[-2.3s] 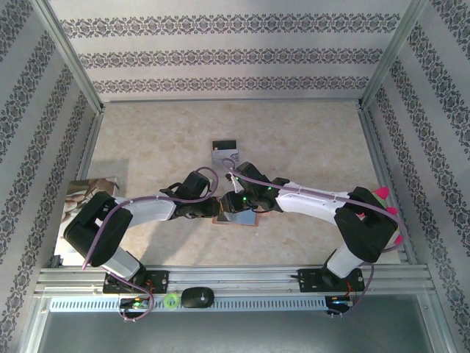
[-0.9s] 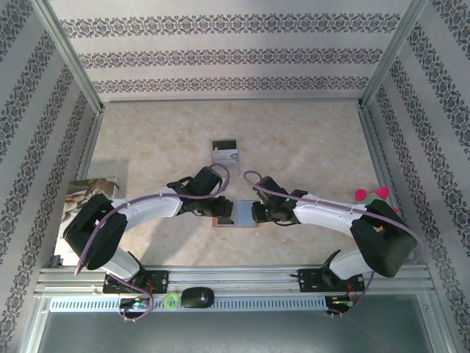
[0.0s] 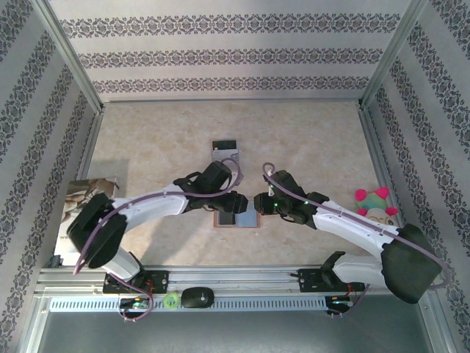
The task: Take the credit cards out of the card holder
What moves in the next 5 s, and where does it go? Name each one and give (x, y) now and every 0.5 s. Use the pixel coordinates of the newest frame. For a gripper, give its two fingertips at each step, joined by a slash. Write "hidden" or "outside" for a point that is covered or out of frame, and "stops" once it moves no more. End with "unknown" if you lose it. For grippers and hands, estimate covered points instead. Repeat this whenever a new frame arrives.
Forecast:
robot's left gripper: (239, 206)/(246, 207) (216, 209)/(224, 209) (216, 211)/(223, 211) (220, 207)/(225, 208) (223, 207)/(228, 208) (221, 212)/(224, 212) stops
robot's right gripper: (256, 202)/(261, 202) (242, 216)/(243, 216) (246, 216)/(249, 216) (232, 208)/(236, 208) (234, 209)/(238, 209) (234, 212)/(238, 212) (234, 211)/(238, 211) (232, 212)/(236, 213) (237, 212)/(238, 213) (244, 211)/(244, 212) (240, 212)/(246, 213)

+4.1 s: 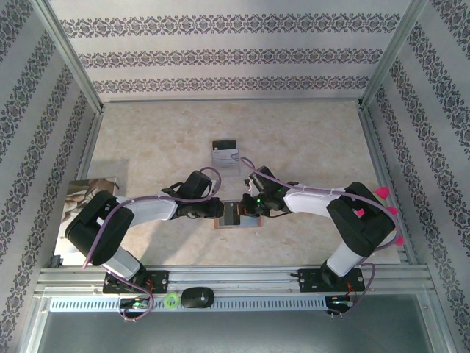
black credit card: (232, 213) (234, 213) (235, 213) (237, 212) (238, 212) (240, 212) (241, 207) (240, 177) (228, 144) (224, 137) (225, 137)
robot's left gripper: (220, 212)/(223, 212) (220, 212)/(223, 212) (220, 212)/(222, 212) (220, 212)/(222, 212) (220, 212)/(223, 212) (220, 212)/(223, 212) (220, 212)/(225, 212) (213, 202)/(228, 202) (193, 196)/(214, 195) (183, 200)/(205, 196) (181, 203)/(203, 198)
robot's right gripper: (240, 212)/(240, 212) (242, 211)/(245, 212) (239, 212)/(245, 213) (241, 211)/(241, 211) (250, 208)/(250, 208) (242, 209)/(243, 209) (244, 206)/(244, 206) (244, 173)/(244, 173) (230, 142)/(230, 142) (226, 135)/(226, 135) (228, 138)/(228, 138)

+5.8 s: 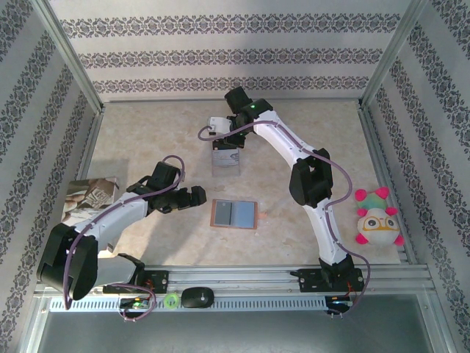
robot's left gripper: (181, 204)/(203, 199) (182, 204)/(204, 199) (183, 204)/(205, 199) (182, 199)/(203, 193) (181, 204)/(200, 196) (170, 200)/(191, 192) (168, 203)/(188, 195) (177, 205)/(194, 199) (195, 211)/(207, 209) (210, 210)/(215, 209) (217, 213)/(220, 213)
robot's right gripper: (228, 140)/(228, 140) (227, 139)/(227, 139) (224, 136)/(226, 129) (216, 119)/(224, 112) (224, 187)/(235, 183) (218, 218)/(227, 210) (216, 221)/(224, 213) (220, 215)/(220, 215) (223, 214)/(223, 214) (226, 215)/(226, 214) (229, 215)/(229, 214)

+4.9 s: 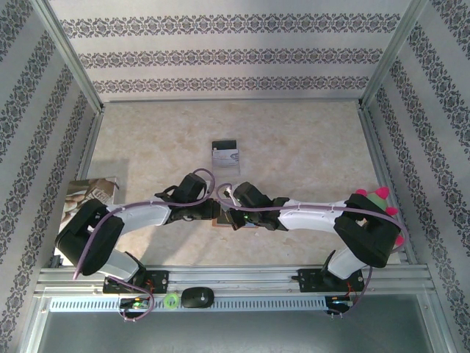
black credit card: (225, 213) (228, 213) (230, 213) (232, 213) (233, 213) (233, 213) (234, 213) (236, 213) (248, 210) (246, 211) (242, 213)
robot's left gripper: (216, 212)/(220, 212) (221, 214)/(221, 214) (224, 215)/(224, 215) stops
robot's right gripper: (228, 214)/(229, 214) (231, 214)/(231, 213) (246, 210)/(247, 210) (256, 208)/(266, 206) (238, 211)/(242, 210) (240, 215)/(243, 215) (239, 215)/(242, 215) (244, 214)/(244, 214) (255, 210)/(255, 210) (251, 208)/(251, 208) (246, 210)/(249, 210)

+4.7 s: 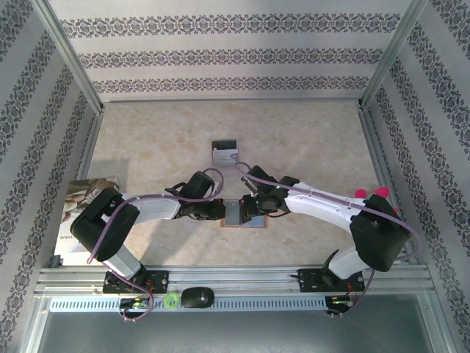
brown card holder with blue sleeves: (244, 213) (244, 213) (244, 213) (244, 213) (244, 213) (242, 213) (242, 213) (241, 213) (239, 212) (235, 210) (235, 210)
black credit card: (245, 211) (239, 214) (239, 214) (240, 214) (240, 214) (238, 213) (238, 212) (238, 211) (240, 204) (241, 185) (229, 149)
robot's left gripper: (225, 215)/(225, 215) (225, 215)/(225, 215) (222, 215)/(223, 215) (231, 208)/(234, 209) (235, 214)/(235, 214) (231, 213)/(232, 213) (230, 213)/(231, 213) (232, 213)/(232, 213) (227, 213)/(231, 212) (219, 200)/(231, 198) (194, 194)/(213, 189)
robot's right gripper: (249, 210)/(250, 210) (245, 210)/(249, 210) (246, 208)/(252, 208) (251, 207)/(257, 207) (250, 211)/(256, 211) (246, 215)/(252, 215) (242, 210)/(249, 210) (240, 208)/(243, 208) (244, 203)/(244, 203) (244, 179)/(244, 179) (229, 141)/(229, 141)

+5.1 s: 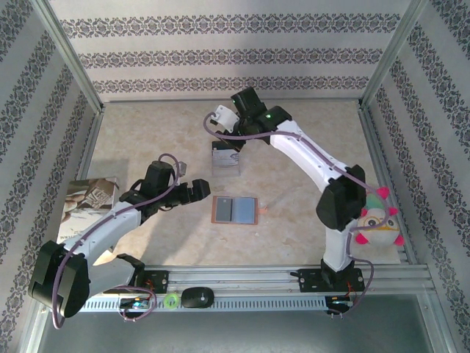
robot's left gripper: (190, 195)/(209, 190) (179, 198)/(200, 192) (179, 200)/(200, 194) (178, 201)/(199, 194) (178, 201)/(199, 194) (178, 201)/(199, 194) (178, 201)/(199, 194) (176, 198)/(197, 191) (175, 204)/(194, 195) stops
robot's right gripper: (226, 137)/(226, 137) (223, 140)/(223, 139) (223, 141)/(223, 141) (222, 145)/(222, 145) (222, 143)/(222, 143) (222, 144)/(222, 144) (221, 142)/(222, 135) (215, 122)/(220, 114) (224, 153)/(235, 148) (219, 216)/(228, 208) (215, 215)/(224, 206)

